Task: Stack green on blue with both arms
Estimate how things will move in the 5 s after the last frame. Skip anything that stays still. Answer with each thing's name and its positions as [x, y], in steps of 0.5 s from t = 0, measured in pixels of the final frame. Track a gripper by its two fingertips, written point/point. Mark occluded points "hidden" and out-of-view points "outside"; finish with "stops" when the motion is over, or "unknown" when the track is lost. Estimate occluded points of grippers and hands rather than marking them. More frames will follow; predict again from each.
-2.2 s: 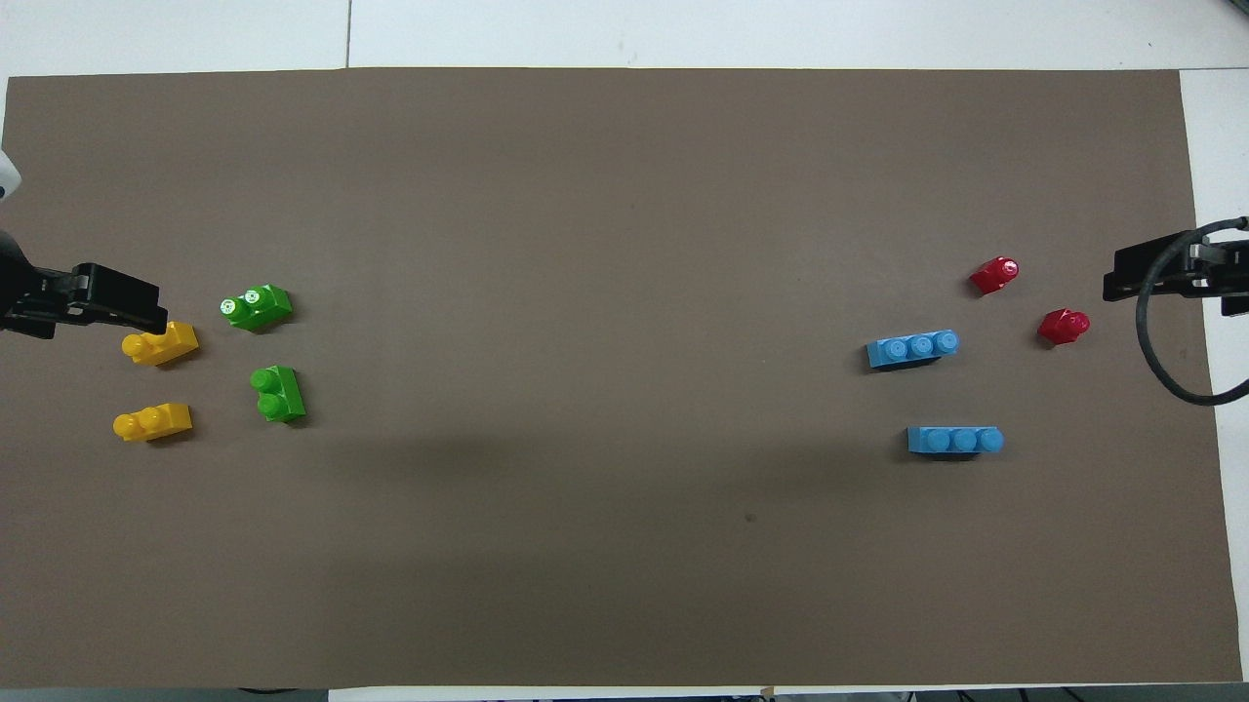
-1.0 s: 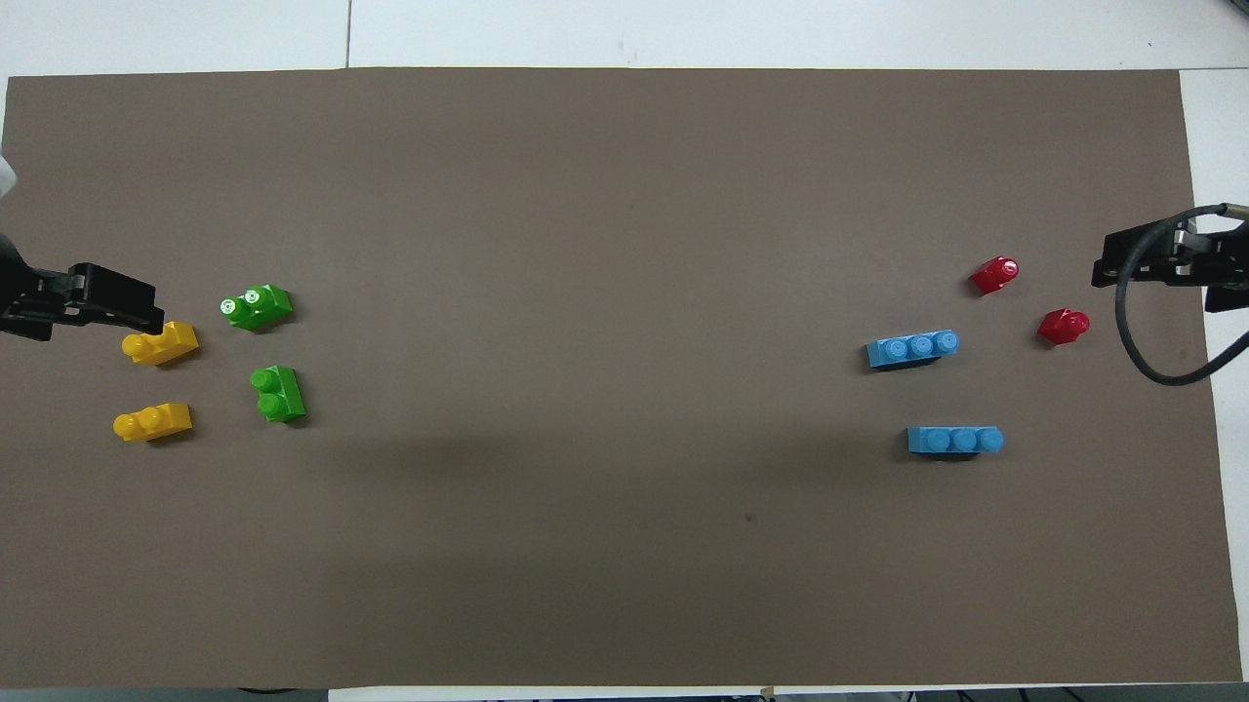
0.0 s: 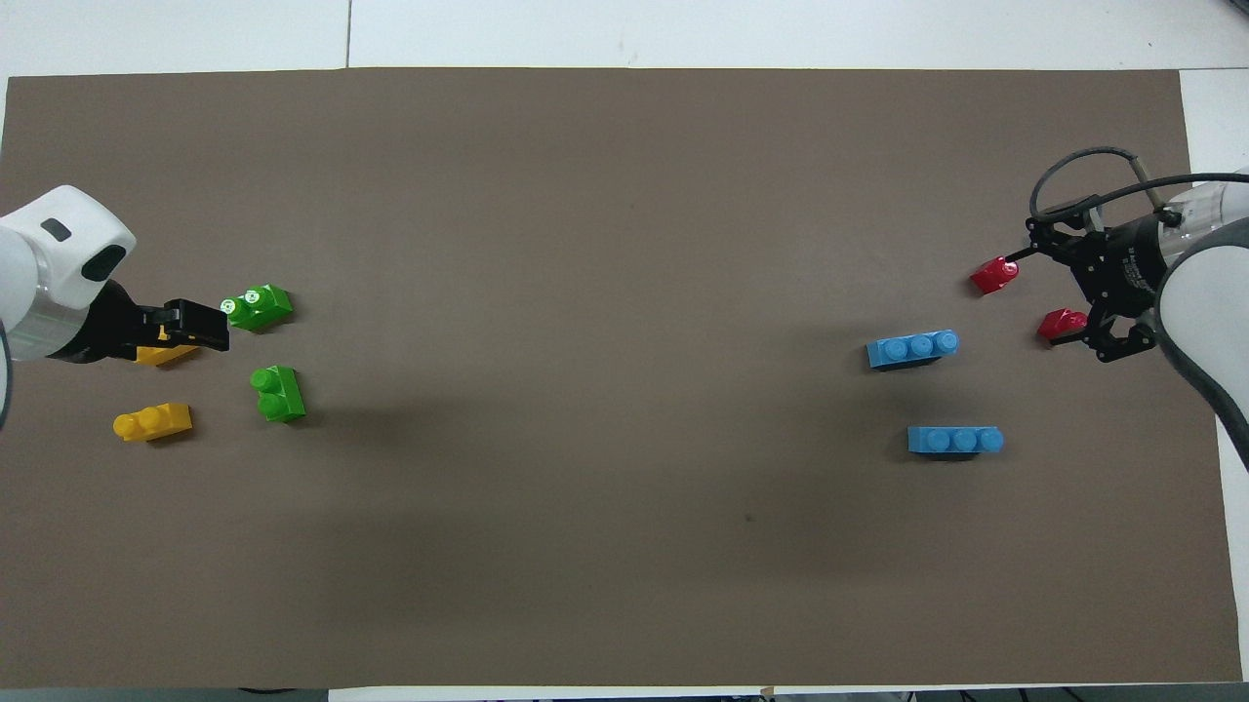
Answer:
green brick: [277, 394] [277, 394] [277, 394] [277, 394] [277, 394] [276, 391] [270, 377] [297, 377] [324, 365] [380, 345] hidden
long blue brick: [911, 349] [911, 349] [911, 349] [911, 349] [911, 349] [912, 347] [911, 332] [843, 283] [671, 285] [592, 312] [583, 317]
robot's left gripper: [217, 338]/[130, 349] [268, 370]/[192, 384] [289, 381]/[218, 400] [296, 389]/[235, 407] [294, 398]/[252, 411] [289, 395]/[265, 405] [279, 369]/[255, 382] [309, 364]/[289, 383] [332, 348]/[322, 374] [382, 332]/[384, 359] [441, 311]/[451, 337]
robot's right gripper: [1054, 334]/[1012, 259] [990, 343]/[963, 271] [959, 367]/[937, 299] [940, 380]/[919, 316] [939, 375]/[920, 312] [934, 356]/[926, 322] [936, 340]/[931, 315] [866, 283]/[862, 257] [695, 294]/[693, 267] [619, 325]/[619, 298] [593, 336]/[596, 311]

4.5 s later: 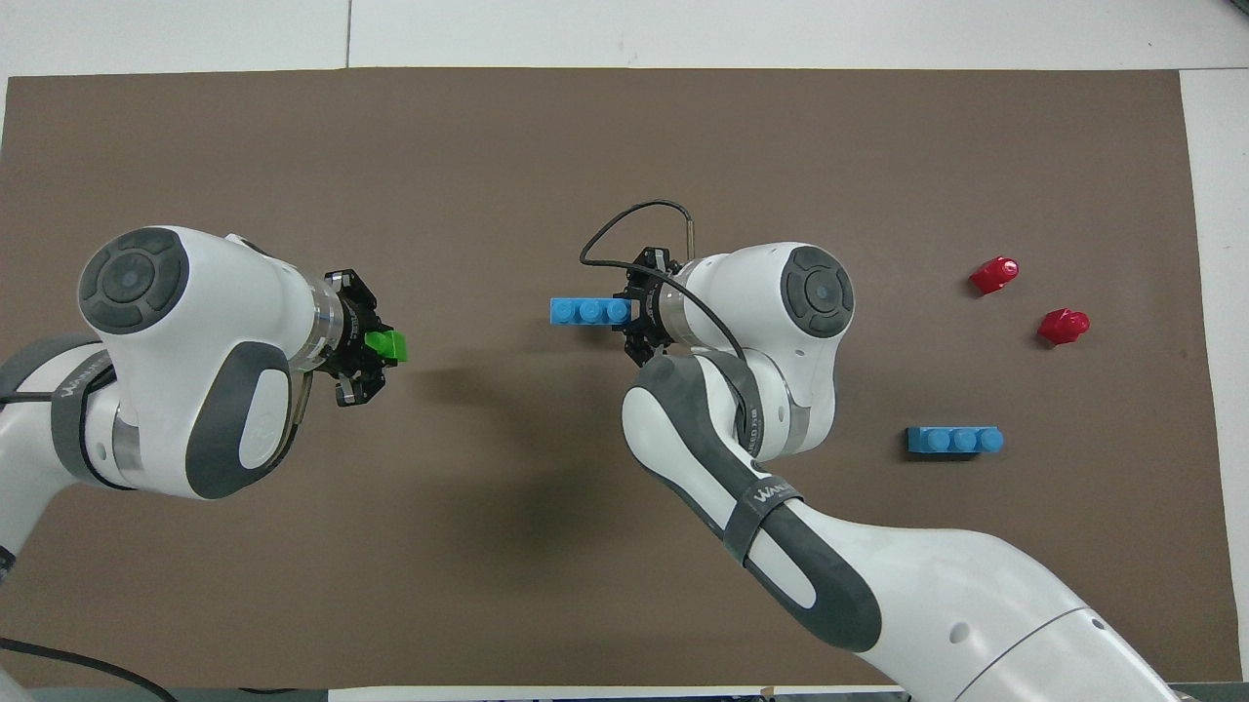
long blue brick: [591, 312] [583, 317] [575, 321] stops
robot's left gripper: [382, 331]/[385, 358] [441, 311]/[451, 337] [498, 320]/[506, 347] [537, 306]/[544, 332] [545, 295]/[549, 322] [552, 302]/[555, 328] [556, 300]/[557, 327] [560, 302]/[558, 328] [562, 310]/[560, 335] [562, 309]/[560, 335] [548, 282]/[544, 351]
robot's right gripper: [619, 325]/[619, 299] [593, 336]/[596, 312] stops

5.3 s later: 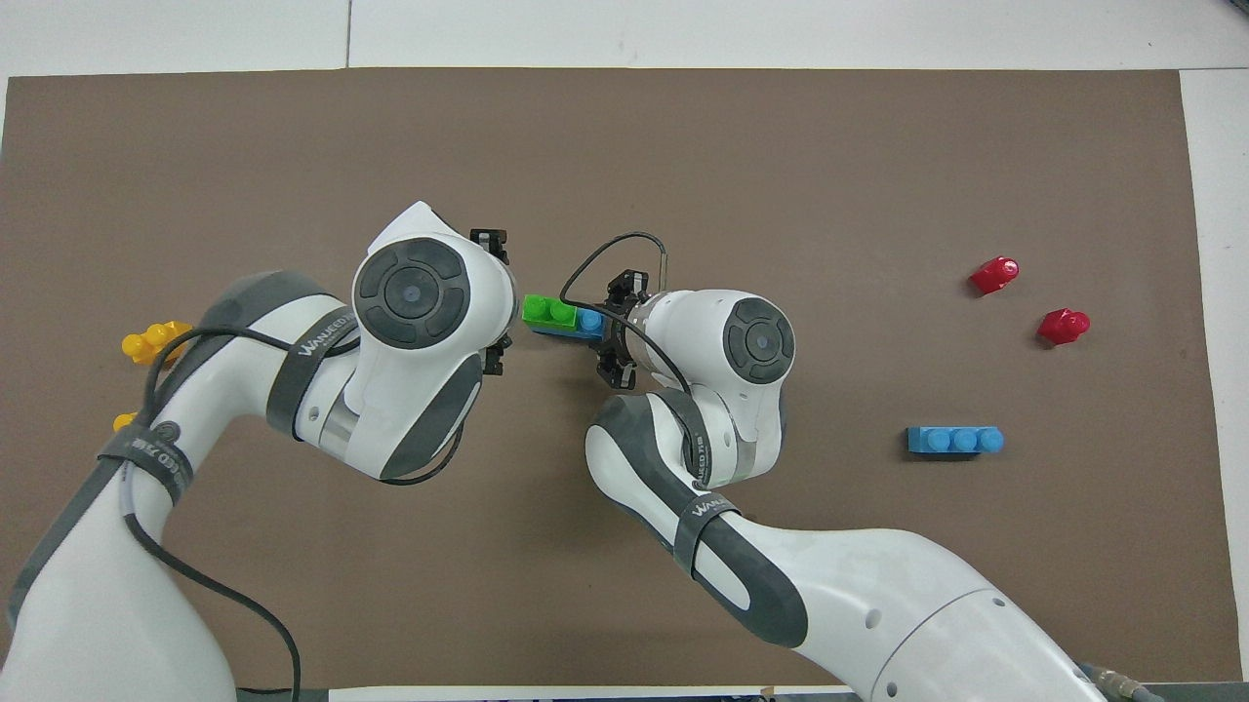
robot's left gripper: [493, 262]/[492, 339] [367, 272]/[337, 350] [251, 303]/[188, 372] [187, 327]/[104, 380] [229, 327]/[144, 374] [217, 341]/[120, 360] [199, 339]/[99, 352] [199, 323]/[100, 334] [195, 327]/[95, 339] [189, 317]/[87, 329] [168, 309]/[61, 322]
robot's right gripper: [596, 343]/[600, 308] [606, 351]/[614, 295] [670, 328]/[676, 265] [822, 302]/[794, 236] [1001, 287]/[936, 237] [1141, 310]/[1046, 287] [1185, 322]/[1075, 304] [1196, 323]/[1088, 305] [1204, 322]/[1093, 304] stops

